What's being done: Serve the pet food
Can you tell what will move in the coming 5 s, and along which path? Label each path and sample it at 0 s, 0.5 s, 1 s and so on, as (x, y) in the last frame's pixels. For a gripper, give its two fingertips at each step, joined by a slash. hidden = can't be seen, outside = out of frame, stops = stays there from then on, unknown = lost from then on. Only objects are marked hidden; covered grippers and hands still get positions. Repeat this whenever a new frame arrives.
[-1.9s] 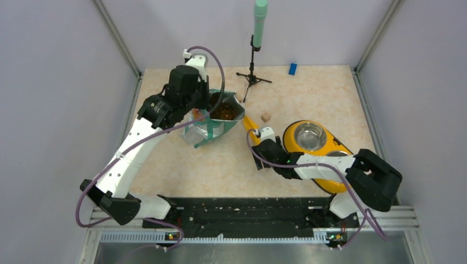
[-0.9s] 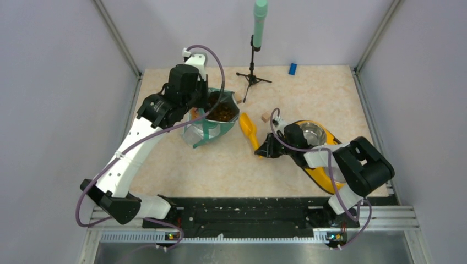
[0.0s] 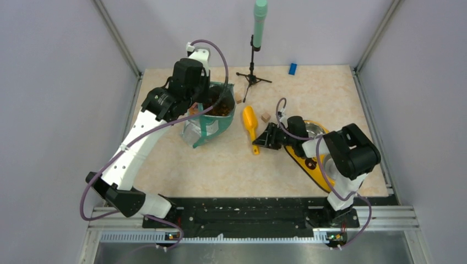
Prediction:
yellow plastic scoop: (251, 126) (255, 126) (256, 125) (257, 125) (252, 123) (251, 117) stops
robot's right gripper: (254, 143)/(259, 144) (256, 145)/(266, 146) (258, 144)/(268, 144) (252, 145)/(263, 144) (256, 145)/(260, 144) (257, 132)/(261, 131) (253, 136)/(266, 130) (260, 133)/(275, 127) (262, 136)/(277, 130) (256, 139)/(269, 134) (255, 134)/(263, 130)

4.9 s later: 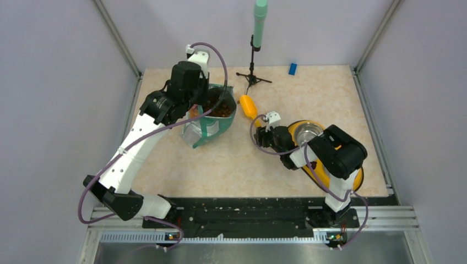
yellow plastic scoop: (252, 114) (250, 115) (247, 117) (247, 119) (249, 122) (250, 122) (250, 121) (251, 124) (251, 127) (252, 127) (265, 119)
robot's right gripper: (255, 134)/(264, 131) (253, 135)/(260, 132) (255, 134)/(259, 132) (256, 142)/(259, 140) (256, 140)/(265, 137) (257, 141)/(266, 137) (256, 138)/(259, 137) (258, 144)/(264, 141) (262, 148)/(269, 145) (262, 148)/(265, 147) (267, 151)/(271, 150)

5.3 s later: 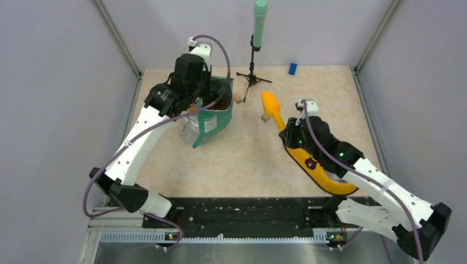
green pet food bag: (209, 113) (211, 111) (220, 113) (226, 120) (231, 130) (234, 135) (234, 135) (228, 128) stops
yellow plastic scoop: (274, 112) (277, 89) (273, 92) (265, 122) (268, 139) (265, 146) (257, 146) (252, 137) (247, 136) (249, 135) (250, 133)
robot's left gripper: (208, 85)/(208, 85) (209, 80)/(209, 80) (227, 87)/(227, 87) (242, 99)/(242, 99) (245, 121)/(245, 121) (244, 126)/(244, 126) (245, 127)/(245, 127) (240, 120)/(240, 120) stops
robot's right gripper: (282, 133)/(286, 133) (289, 111)/(294, 110) (295, 117)/(299, 116) (288, 139)/(292, 137) (291, 156)/(296, 155) (280, 156)/(285, 155) (268, 157)/(272, 156) (259, 143)/(263, 141) (248, 140)/(251, 137) (254, 141)/(258, 139) (262, 142)/(266, 140)

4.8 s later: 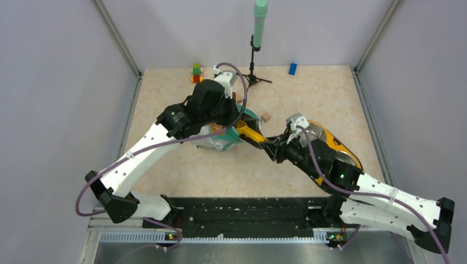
green pet food bag: (227, 129) (227, 128) (228, 128) (227, 128) (227, 129) (226, 129) (219, 124) (216, 123) (214, 123) stops
yellow plastic scoop: (250, 133) (250, 133) (250, 134) (249, 132) (246, 131) (241, 132) (236, 129) (236, 129) (236, 132) (238, 129) (242, 127)
robot's left gripper: (241, 117)/(241, 117) (240, 116)/(240, 116) (238, 114)/(238, 114) (240, 110)/(240, 110) (240, 108)/(240, 108) (238, 117)/(238, 117) (225, 106)/(225, 106) (224, 108)/(224, 108) (225, 108)/(225, 108) (224, 106)/(224, 106) (224, 102)/(224, 102)
robot's right gripper: (261, 141)/(265, 139) (256, 142)/(259, 139) (256, 139)/(260, 136) (260, 136)/(264, 133) (250, 139)/(255, 136) (244, 141)/(248, 139) (237, 132)/(241, 130) (251, 139)/(255, 136) (250, 142)/(254, 139) (254, 141)/(257, 137) (260, 143)/(264, 139)

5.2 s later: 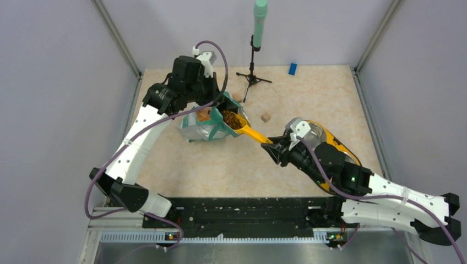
green pet food bag: (212, 119) (213, 119) (213, 119) (213, 119) (212, 117) (212, 117) (212, 114) (212, 111) stops
yellow plastic scoop: (243, 128) (239, 124) (237, 121) (238, 121) (242, 120) (247, 121) (251, 120) (254, 119) (268, 111) (297, 111) (312, 124)
robot's left gripper: (224, 100)/(224, 100) (223, 98)/(223, 98) (223, 98)/(223, 98) (223, 98)/(223, 98) (221, 96)/(221, 96) (220, 95)/(220, 95) (219, 93)/(219, 93) (218, 84)/(218, 84) (215, 82)/(215, 82) stops
robot's right gripper: (263, 142)/(267, 139) (257, 140)/(261, 137) (253, 139)/(257, 136) (254, 139)/(257, 135) (263, 138)/(267, 135) (270, 139)/(274, 135) (274, 137)/(278, 133) (278, 136)/(282, 132) (289, 130)/(294, 127) (316, 129)/(320, 128) (323, 140)/(328, 140)

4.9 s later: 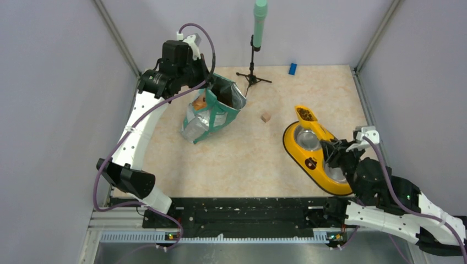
yellow plastic scoop: (312, 123) (309, 135) (313, 145) (314, 149) (314, 150) (312, 151) (309, 147) (309, 143) (310, 141) (311, 141) (282, 136)
robot's right gripper: (324, 139)/(329, 139) (319, 147)/(324, 148) (323, 154)/(327, 156) (325, 156)/(329, 158) (322, 156)/(326, 158) (321, 157)/(326, 158) (314, 148)/(319, 149) (312, 141)/(317, 141) (315, 137)/(321, 137) (316, 143)/(321, 143) (292, 133)/(297, 132)

